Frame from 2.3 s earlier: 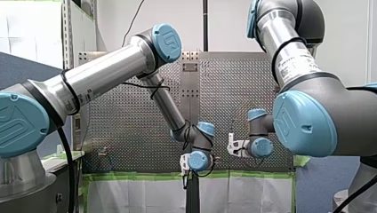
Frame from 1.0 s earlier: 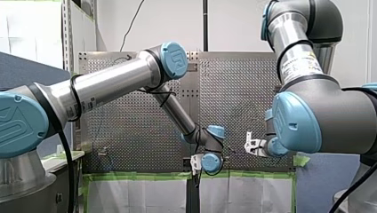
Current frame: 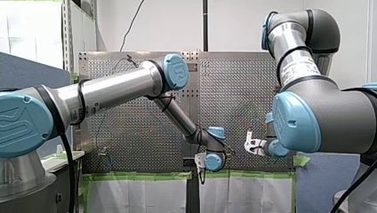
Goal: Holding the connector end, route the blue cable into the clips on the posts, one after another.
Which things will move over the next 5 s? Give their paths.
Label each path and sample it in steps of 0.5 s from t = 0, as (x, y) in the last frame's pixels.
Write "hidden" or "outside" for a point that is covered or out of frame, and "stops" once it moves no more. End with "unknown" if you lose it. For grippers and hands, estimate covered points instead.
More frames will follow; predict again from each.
robot's left gripper: (222, 154) (223, 154) (222, 159) (220, 155) (219, 152) (216, 151) (217, 150) (218, 151) (220, 151) (218, 155) (215, 152)
robot's right gripper: (259, 150) (260, 148) (262, 145) (265, 146) (265, 149) (265, 143) (266, 143) (266, 147) stops

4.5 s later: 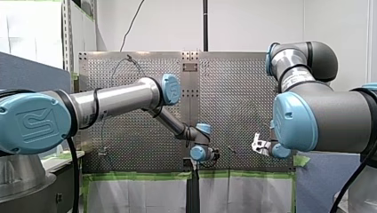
robot's left gripper: (218, 155) (215, 152) (215, 153) (214, 153) (218, 153) (216, 155) (229, 153) (231, 160) (232, 154) (234, 151) (234, 151)

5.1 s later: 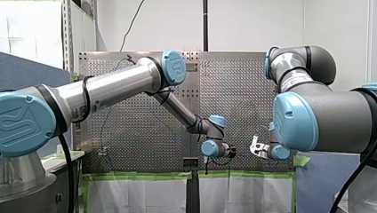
blue cable: (165, 124) (165, 123) (165, 122) (165, 122) (165, 122) (165, 122) (165, 122) (165, 122) (167, 120) (169, 117) (172, 114)
robot's left gripper: (234, 151) (235, 153) (236, 139) (229, 125) (222, 117) (214, 110) (208, 104) (200, 98) (193, 94) (184, 101) (181, 106)
robot's right gripper: (262, 153) (263, 153) (263, 153) (264, 153) (263, 153) (263, 153) (263, 153) (263, 153) (268, 150) (270, 141) (265, 122)

